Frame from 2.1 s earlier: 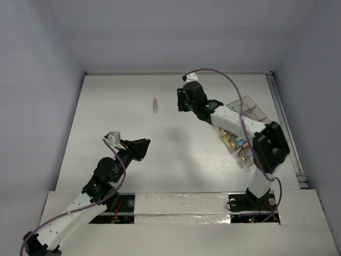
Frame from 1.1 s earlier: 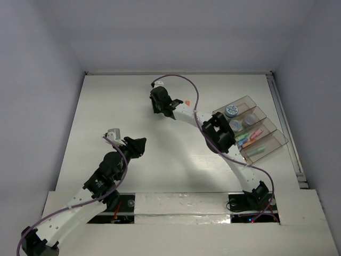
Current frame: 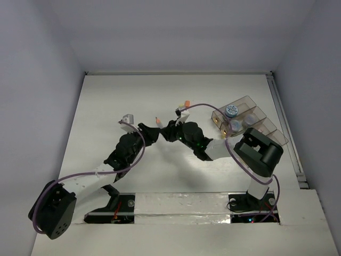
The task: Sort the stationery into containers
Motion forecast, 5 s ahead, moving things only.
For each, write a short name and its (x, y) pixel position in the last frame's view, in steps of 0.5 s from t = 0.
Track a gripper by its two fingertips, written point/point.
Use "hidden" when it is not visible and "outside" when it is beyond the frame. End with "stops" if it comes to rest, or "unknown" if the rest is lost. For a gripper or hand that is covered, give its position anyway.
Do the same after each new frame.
orange-tipped grey highlighter: (160, 125) (155, 127) (156, 129) (159, 133) (163, 139) (165, 141) (165, 143) (165, 143) (163, 139) (163, 134) (161, 135)
left gripper: (157, 128)/(161, 130) (156, 125)/(159, 127) (156, 125)/(159, 127) (159, 129)/(163, 130) (161, 135)/(165, 137) (165, 137)/(168, 139) (165, 138)/(169, 140) (165, 137)/(169, 141) (161, 136)/(168, 142) (161, 143)/(167, 147) (163, 142)/(168, 144)
right gripper: (160, 131)/(164, 133) (156, 133)/(159, 136) (155, 135)/(158, 138) (163, 135)/(173, 147) (166, 139)/(160, 148) (167, 141)/(165, 146) (167, 142)/(165, 146) (166, 142)/(164, 146) (166, 138)/(164, 142) (165, 135)/(164, 138) (164, 137)/(162, 141)

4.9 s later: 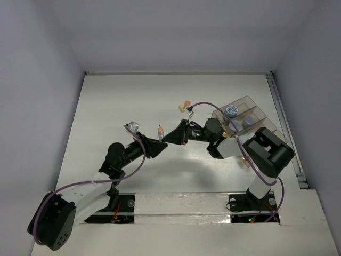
orange cap: (187, 104) (187, 104) hidden hidden hidden hidden hidden (191, 103) (193, 101) (193, 101) hidden
right gripper: (164, 138)/(162, 141) (164, 137)/(162, 140) (173, 119)/(178, 122) (179, 106)/(188, 108) (182, 105)/(191, 105) (182, 105)/(191, 105) (185, 108)/(193, 104) (188, 105)/(196, 100) (190, 103)/(197, 100) (191, 102)/(196, 100) (186, 103)/(190, 104)

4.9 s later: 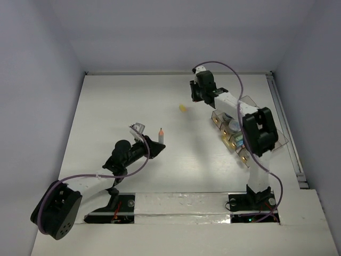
orange-tipped grey highlighter: (161, 138) (170, 126) (168, 125) (165, 125) (162, 125) hidden hidden (157, 132) (157, 136) (158, 139) (157, 132)
orange cap: hidden (170, 112) (166, 113) (164, 114) (161, 115) (160, 115) (159, 118) (157, 122) (158, 127) (159, 130) hidden
left gripper: (163, 144)/(166, 146) (171, 132)/(175, 134) (169, 131)/(172, 133) (166, 131)/(169, 133) (164, 131)/(167, 133) (162, 131)/(166, 134) (162, 134)/(165, 136) (159, 137)/(162, 140) (158, 142)/(162, 145) (160, 145)/(163, 148) (159, 135)/(164, 138)
right gripper: (193, 101)/(197, 101) (168, 108)/(170, 111) (163, 109)/(166, 113) (160, 111)/(163, 115) (157, 114)/(161, 117) (155, 114)/(159, 118) (155, 118)/(158, 121) (153, 121)/(156, 125) (153, 126)/(156, 130) (156, 129)/(159, 133) (153, 123)/(157, 126)

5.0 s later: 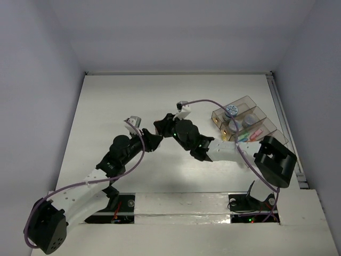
orange-tipped grey highlighter: (157, 132) (196, 106) (261, 133) (259, 150) (259, 152) (259, 154) (258, 155) (258, 155) (258, 155) (258, 155) hidden
left gripper: (159, 135)/(164, 138) (154, 139)/(164, 145) (157, 146)/(166, 155) (156, 148)/(164, 156) (154, 147)/(164, 155) (153, 146)/(164, 153) (151, 146)/(163, 151) (151, 144)/(162, 150) (153, 144)/(162, 149) (168, 148)/(173, 150) (205, 137)/(212, 151)
right gripper: (153, 123)/(157, 126) (196, 100)/(200, 104) (263, 128)/(266, 134) (263, 144)/(266, 150) (240, 145)/(245, 148) (216, 147)/(225, 147) (208, 144)/(216, 142) (207, 145)/(215, 142) (206, 142)/(214, 139) (209, 132)/(215, 133) (208, 113)/(213, 127)

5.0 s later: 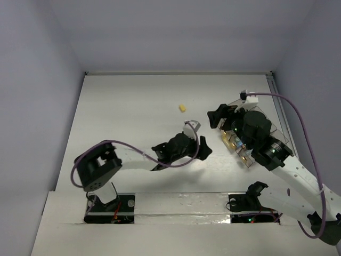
yellow highlighter: (228, 142) (228, 142) hidden hidden hidden hidden (182, 140) (182, 140) (182, 139) (183, 138) (181, 130)
left gripper: (205, 137)/(212, 151) (217, 133)/(225, 149) (221, 133)/(228, 145) (223, 137)/(228, 144) (211, 137)/(217, 142) (196, 135)/(202, 140) (164, 124)/(183, 125) (151, 118)/(169, 121) (148, 120)/(161, 124) stops
right gripper: (208, 113)/(213, 127) (204, 118)/(211, 131) (205, 119)/(213, 132) (205, 119)/(213, 132) (206, 119)/(214, 134) (207, 119)/(215, 136) (204, 121)/(212, 136) (190, 131)/(198, 141) (181, 139)/(188, 142) (179, 141)/(186, 139) (178, 131)/(183, 130)

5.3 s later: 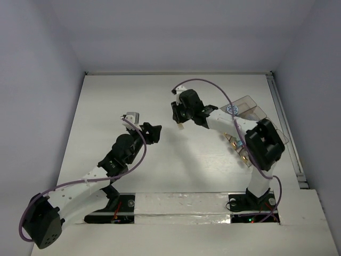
yellow highlighter: (177, 121) (162, 115) (156, 116) (155, 118) (154, 119) (157, 119) (159, 120) (160, 121) stops
left gripper: (147, 123)/(161, 126) (152, 123)/(167, 129) (150, 123)/(165, 128) (150, 124)/(163, 128) (152, 126)/(160, 128) (155, 126)/(162, 128) (157, 127)/(164, 129) (159, 128)/(165, 130) stops
right gripper: (175, 121)/(180, 122) (158, 111)/(162, 114) (152, 113)/(156, 116) (151, 115)/(155, 118) (155, 115)/(159, 118) (177, 104)/(183, 113) (182, 108)/(190, 114) (176, 117)/(186, 117) (175, 114)/(185, 115) (178, 110)/(188, 111) (181, 107)/(190, 108)

